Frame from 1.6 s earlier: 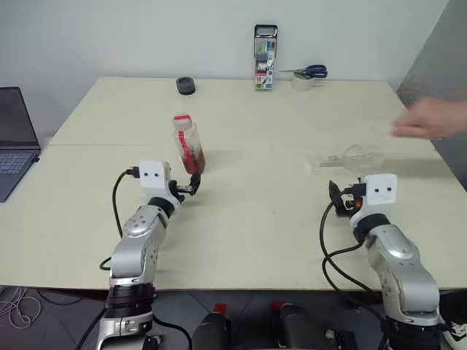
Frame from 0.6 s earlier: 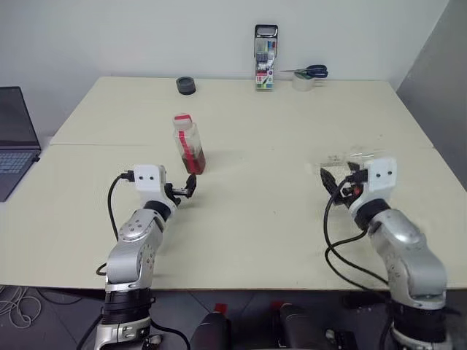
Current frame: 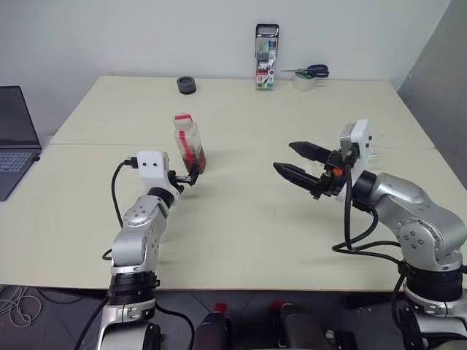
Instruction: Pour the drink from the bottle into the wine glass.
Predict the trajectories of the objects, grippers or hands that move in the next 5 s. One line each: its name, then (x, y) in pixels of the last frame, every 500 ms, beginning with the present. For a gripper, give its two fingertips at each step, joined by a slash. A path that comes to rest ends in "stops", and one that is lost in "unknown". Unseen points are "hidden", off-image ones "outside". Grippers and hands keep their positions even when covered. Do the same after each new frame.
clear drink bottle with red stripe: (190, 146) (190, 146) (190, 146) (190, 146) (191, 146) (205, 148) (259, 154) (266, 156) (269, 152) (268, 155) (268, 162)
white bottle cap with red stripe: (182, 121) (182, 121) (182, 121) (182, 121) (184, 121) (199, 121) (259, 124) (269, 125) (272, 122) (271, 125) (272, 131)
left gripper: (161, 163)/(197, 161) (164, 151)/(201, 150) (167, 140)/(204, 138) (169, 131)/(207, 129) (173, 131)/(204, 129) (194, 131)/(216, 132) (269, 135)/(277, 146) (277, 140)/(285, 153) (281, 136)/(289, 149) (281, 138)/(289, 152) (284, 145)/(291, 162)
right gripper: (273, 163)/(288, 144) (272, 159)/(288, 140) (271, 154)/(288, 136) (270, 151)/(288, 132) (271, 149)/(290, 130) (272, 146)/(291, 128) (268, 144)/(287, 123) (255, 141)/(278, 121) (254, 122)/(279, 106) (251, 126)/(269, 111) (256, 135)/(266, 117)

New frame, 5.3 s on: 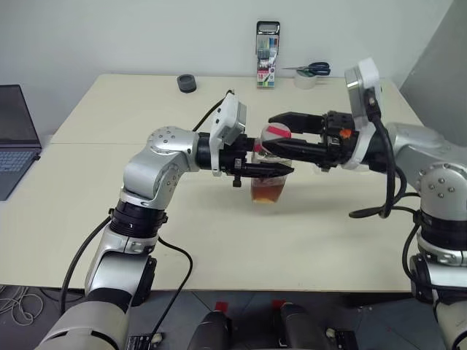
clear drink bottle with red stripe: (271, 167) (272, 164) (273, 160) (271, 160) (269, 159) (268, 158) (267, 154) (270, 150) (269, 152) (272, 158) (274, 160)
white bottle cap with red stripe: (276, 135) (277, 133) (278, 131) (277, 131) (275, 129) (274, 128) (271, 123) (274, 119) (273, 121) (277, 126) (279, 129)
left gripper: (287, 151)/(295, 170) (287, 148)/(294, 165) (286, 144)/(293, 160) (284, 144)/(292, 159) (283, 142)/(291, 157) (284, 142)/(292, 157) (283, 137)/(290, 152) (284, 133)/(293, 148) (285, 135)/(292, 150) (288, 140)/(295, 157) (290, 143)/(298, 160)
right gripper: (261, 144)/(268, 120) (256, 133)/(277, 111) (251, 128)/(282, 105) (255, 128)/(276, 113) (256, 126)/(271, 114) (259, 137)/(273, 115) (269, 140)/(286, 113) (256, 120)/(283, 100) (256, 121)/(275, 105) (266, 134)/(278, 110) (282, 147)/(292, 117)

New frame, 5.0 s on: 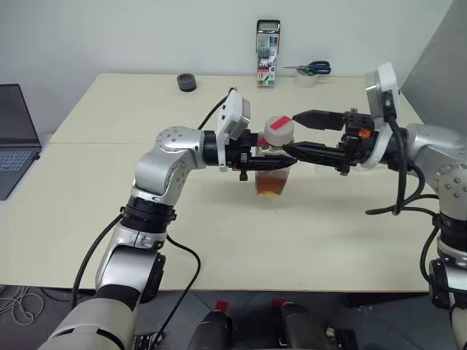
right gripper: (282, 147)/(292, 117) (263, 133)/(288, 106) (260, 123)/(286, 99) (274, 120)/(300, 95) (274, 122)/(298, 98) (262, 125)/(287, 101) (268, 129)/(293, 105) (270, 131)/(295, 106) (261, 129)/(285, 103) (264, 123)/(277, 108) (266, 129)/(275, 109)

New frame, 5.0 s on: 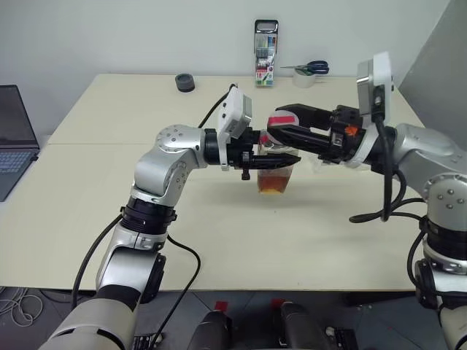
clear drink bottle with red stripe: (277, 157) (273, 159) (269, 159) (272, 157) (275, 156) (264, 151) (213, 130) (176, 126) (170, 137) (165, 143) (165, 143)
white bottle cap with red stripe: (283, 124) (292, 96) (332, 134) (340, 176) (336, 195) stops
left gripper: (293, 140)/(301, 158) (289, 143)/(296, 160) (285, 143)/(293, 159) (288, 141)/(296, 158) (291, 140)/(299, 156) (277, 135)/(287, 149) (207, 114)/(229, 118) (160, 110)/(187, 108) (153, 121)/(180, 119) (144, 133)/(179, 130) (143, 163)/(179, 162)
right gripper: (266, 129)/(275, 109) (275, 103)/(284, 81) (317, 135)/(332, 124) (331, 174)/(348, 169) (327, 190)/(348, 187) (318, 181)/(345, 174) (287, 146)/(309, 124) (269, 133)/(287, 104) (261, 134)/(280, 105) (257, 136)/(277, 108) (270, 152)/(291, 128)

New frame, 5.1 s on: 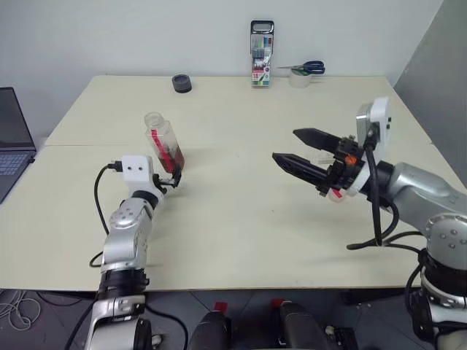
clear drink bottle with red stripe: (165, 143) (163, 144) (162, 144) (160, 144) (159, 144) (157, 145) (155, 145) (157, 146) (161, 144) (154, 146) (149, 147)
clear wine glass: (345, 155) (345, 155) (345, 155) (343, 154) (341, 152) (335, 140) (329, 128) (310, 136) (316, 145) (311, 138) (317, 150)
left gripper: (143, 168)/(179, 166) (200, 164)/(223, 181) (216, 165)/(235, 190) (219, 159)/(237, 185) (216, 162)/(234, 189) (213, 167)/(231, 194) (210, 172)/(228, 199) (198, 183)/(217, 209) (206, 176)/(225, 203) (215, 168)/(233, 197) (207, 163)/(227, 190)
right gripper: (272, 155)/(293, 131) (311, 153)/(334, 155) (331, 146)/(343, 169) (323, 143)/(332, 167) (322, 139)/(329, 163) (316, 143)/(324, 158) (311, 148)/(320, 152) (302, 158)/(312, 159) (307, 168)/(317, 169) (294, 156)/(304, 161) (299, 150)/(303, 160)

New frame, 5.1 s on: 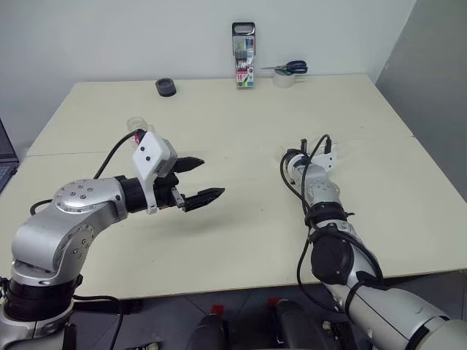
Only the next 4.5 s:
clear drink bottle with red stripe: (148, 147) (147, 148) (163, 147) (170, 146) (163, 147) (151, 150) (143, 152) (141, 151) (143, 149) (145, 149)
clear wine glass: (318, 153) (316, 153) (324, 159) (331, 162) (327, 160) (318, 158) (312, 156) (306, 148) (280, 129) (271, 142)
left gripper: (205, 161)/(225, 189) (203, 160)/(223, 187) (202, 160)/(222, 188) (202, 161)/(222, 188) (203, 162)/(223, 189) (203, 161)/(223, 189) (203, 161)/(223, 189) (201, 163)/(221, 190) (193, 170)/(215, 196) (181, 168)/(206, 191)
right gripper: (301, 149)/(304, 160) (290, 139)/(299, 164) (301, 140)/(308, 167) (311, 141)/(317, 168) (315, 141)/(321, 168) (306, 140)/(313, 167) (299, 141)/(308, 164) (290, 149)/(297, 158) (270, 148)/(279, 150) (264, 158)/(277, 160)

